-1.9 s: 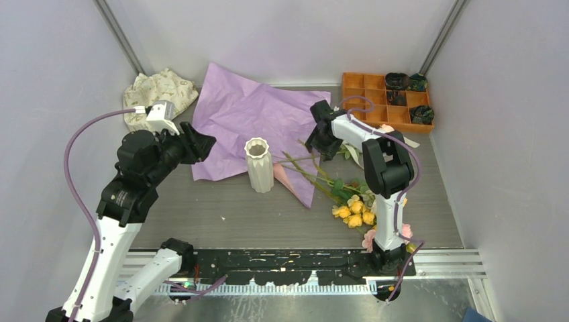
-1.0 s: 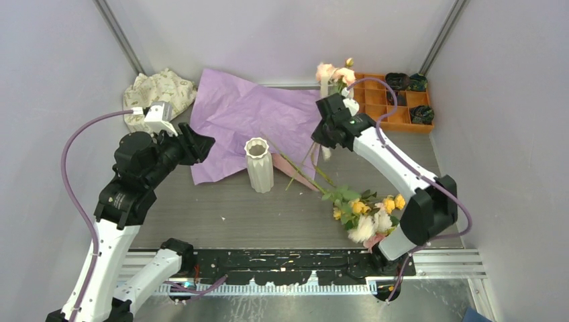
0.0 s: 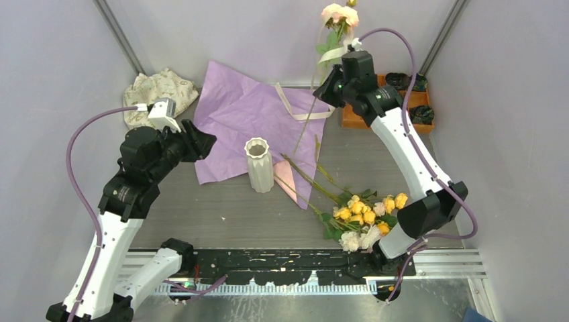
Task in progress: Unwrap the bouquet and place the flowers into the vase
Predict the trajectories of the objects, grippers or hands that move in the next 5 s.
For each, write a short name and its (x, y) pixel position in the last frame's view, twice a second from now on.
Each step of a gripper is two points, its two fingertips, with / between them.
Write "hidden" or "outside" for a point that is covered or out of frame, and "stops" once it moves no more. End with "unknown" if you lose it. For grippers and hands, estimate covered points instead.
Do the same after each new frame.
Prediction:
peach rose stem: (325, 62) (318, 57) (310, 52) (293, 80) (275, 109) (272, 92) (263, 80) (252, 87) (257, 87) (299, 84) (279, 85)
cream ribbon: (311, 96) (304, 84) (297, 71) (288, 91) (279, 111) (273, 95) (271, 76) (262, 88) (256, 91) (273, 107) (275, 100)
robot's left gripper: (203, 137)/(214, 136) (206, 136)/(217, 135) (207, 135)/(218, 135) (207, 135)/(218, 135) (206, 135)/(218, 134) (217, 129)/(229, 129) (236, 100)/(250, 105) (250, 87)/(262, 92) (234, 77)/(237, 78) (173, 75)/(178, 75) (204, 85)/(219, 85)
robot's right gripper: (316, 94)/(317, 94) (297, 114)/(297, 114) (305, 75)/(304, 75) (279, 104)/(279, 105) (273, 122)/(273, 122) (274, 111)/(274, 111) (265, 100)/(265, 100) (252, 108)/(252, 109) (258, 110)/(258, 111) (295, 103)/(296, 103) (282, 107)/(282, 108)

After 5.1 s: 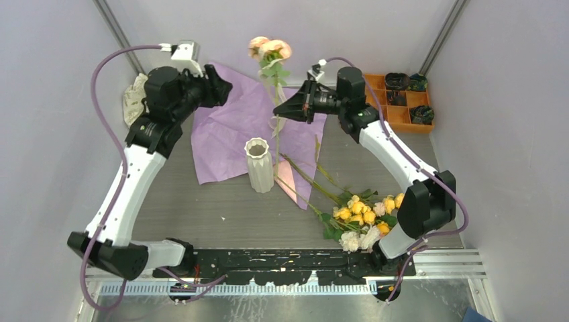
peach rose stem: (274, 85) (248, 101) (248, 105) (254, 129) (266, 87) (254, 61) (243, 52) (238, 64) (235, 77) (231, 99) (229, 107)
cream ribbon: (276, 98) (242, 107) (244, 108) (236, 107) (225, 143) (222, 152) stops
robot's left gripper: (216, 83)/(231, 84) (229, 83)/(244, 85) (228, 79)/(230, 80) (215, 31)/(218, 31) (172, 87)/(188, 82) (188, 123)/(210, 117) (183, 121)/(205, 116) (187, 125)/(208, 121) stops
robot's right gripper: (274, 112)/(274, 113) (257, 135)/(257, 135) (259, 141)/(260, 141) (266, 158)/(266, 158) (272, 130)/(272, 130) (260, 105)/(260, 105) (247, 92)/(248, 91) (248, 88)/(249, 87) (254, 118)/(254, 117) (248, 147)/(254, 142) (271, 143)/(295, 130)

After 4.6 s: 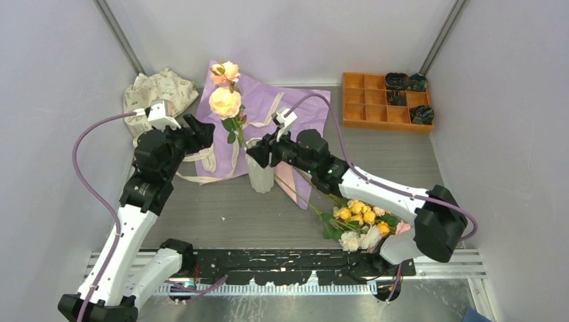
yellow flower bunch: (352, 198) (352, 198) (352, 198) (352, 198) (352, 198) (352, 198) (351, 199) (345, 196) (327, 150) (314, 135) (310, 141)
white rose stem: (336, 222) (336, 222) (336, 222) (336, 222) (336, 222) (336, 222) (334, 223) (322, 228) stops
pink rose stem: (370, 219) (370, 219) (370, 219) (370, 219) (370, 219) (370, 219) (370, 219) (367, 220) (358, 219) stops
robot's left gripper: (192, 128)/(211, 124) (189, 128)/(209, 124) (183, 129)/(202, 127) (179, 130)/(199, 130) (187, 132)/(206, 135) (185, 132)/(204, 135) (187, 132)/(206, 136) (187, 133)/(206, 136) (188, 133)/(206, 136) stops
robot's right gripper: (248, 149)/(257, 142) (278, 141)/(303, 129) (303, 182)/(320, 181) (315, 218)/(324, 216) (317, 201)/(317, 201) (317, 186)/(335, 185) (336, 202)/(353, 201) (340, 198)/(340, 198) (328, 142)/(328, 142) (300, 121)/(316, 121) (295, 198)/(311, 193)

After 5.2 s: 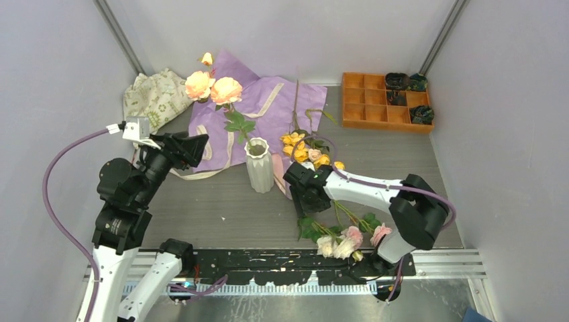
white rose stem: (321, 227) (310, 235) (315, 204) (314, 149) (303, 144) stops
pink rose stem: (354, 219) (354, 219) (354, 219) (354, 219) (354, 219) (354, 219) (354, 219) (352, 220) (349, 210) (337, 191) (313, 154)
robot's right gripper: (303, 215)/(319, 210) (307, 215)/(308, 215) (313, 180)/(313, 180) (318, 131)/(319, 132) (299, 108)/(309, 119) (321, 175)/(338, 176) (339, 206)/(356, 207) (335, 207)/(345, 208) (336, 205)/(337, 205) (329, 173)/(330, 174) (310, 120)/(311, 120)

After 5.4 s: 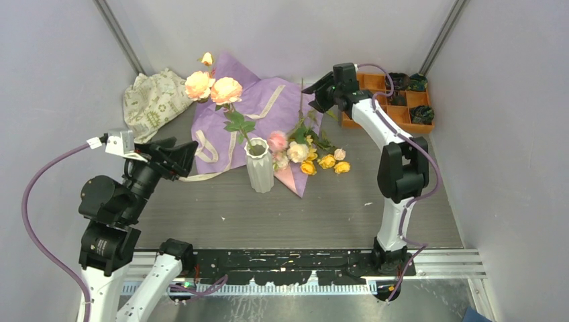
yellow flower bunch: (318, 145) (318, 145) (320, 145) (327, 146) (328, 145) (327, 143) (326, 144) (330, 144) stops
white rose stem: (300, 141) (300, 141) (303, 143) (315, 148) (320, 153) (322, 159) (328, 161) stops
pink rose stem: (295, 126) (279, 122) (279, 122) (279, 122) (280, 121) stops
robot's right gripper: (303, 92)/(309, 103) (309, 93)/(321, 96) (310, 130)/(320, 127) (318, 129)/(318, 129) (319, 120)/(319, 120) (332, 128)/(332, 128) (350, 138)/(351, 139) (329, 109)/(345, 118) (336, 153)/(351, 148) (315, 176)/(330, 167) (309, 177)/(323, 167)

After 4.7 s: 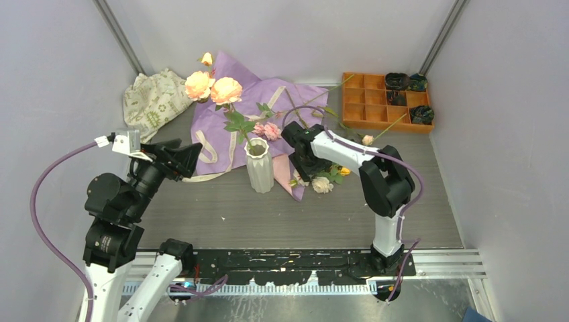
yellow flower bunch: (332, 143) (332, 143) (331, 141) (329, 139) (329, 139) (328, 139) (326, 140) (325, 149) (329, 157) stops
white rose stem: (333, 165) (330, 160) (325, 151) (310, 113) (312, 122) (311, 123) (311, 122) (310, 120) (317, 103) (297, 65) (269, 44)
pink rose stem: (281, 117) (281, 117) (281, 117) (281, 117) (281, 117) (281, 116) (280, 114) (286, 105) stops
robot's left gripper: (181, 139)/(200, 142) (179, 139)/(199, 142) (179, 139)/(198, 142) (178, 139)/(197, 142) (182, 138)/(201, 140) (186, 137)/(205, 138) (174, 136)/(195, 137) (174, 137)/(194, 139) (164, 139)/(186, 141) (161, 142)/(182, 144) (158, 144)/(180, 147)
robot's right gripper: (311, 180)/(326, 171) (306, 170)/(317, 162) (307, 150)/(308, 150) (289, 106)/(304, 104) (306, 120)/(324, 112) (315, 132)/(329, 122) (312, 132)/(326, 122) (317, 136)/(320, 134) (319, 110)/(322, 109) (299, 83)/(301, 82) (265, 31)/(267, 28)

